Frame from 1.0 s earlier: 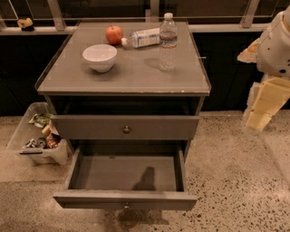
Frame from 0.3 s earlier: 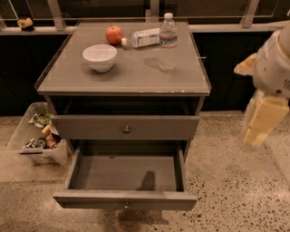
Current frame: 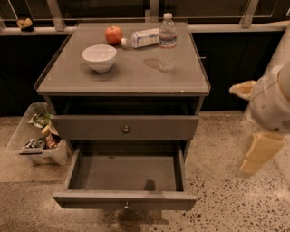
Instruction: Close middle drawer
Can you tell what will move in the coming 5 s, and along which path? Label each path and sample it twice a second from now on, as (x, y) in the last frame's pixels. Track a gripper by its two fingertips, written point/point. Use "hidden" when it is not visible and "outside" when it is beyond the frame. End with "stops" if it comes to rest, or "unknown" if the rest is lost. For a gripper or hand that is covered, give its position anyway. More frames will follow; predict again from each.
gray drawer with metal knob: (126, 177) (126, 177) (126, 177) (126, 177) (126, 177) (126, 177) (126, 177) (126, 176) (126, 173) (127, 165) (128, 157)
robot gripper: (230, 90)/(244, 175) (209, 132)/(219, 210) outside outside outside outside (172, 220)/(179, 230) (167, 207)/(172, 230) (165, 199)/(168, 230) (162, 186)/(161, 220) (160, 172)/(154, 209)

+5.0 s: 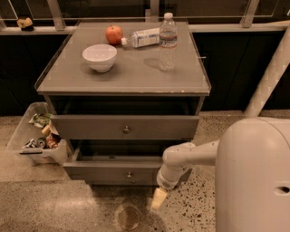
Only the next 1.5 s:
gray drawer with metal knob: (128, 157) (129, 151) stops
robot gripper: (160, 172)/(154, 209) (158, 161)/(152, 195) (157, 159)/(150, 194) (157, 162)/(150, 197)

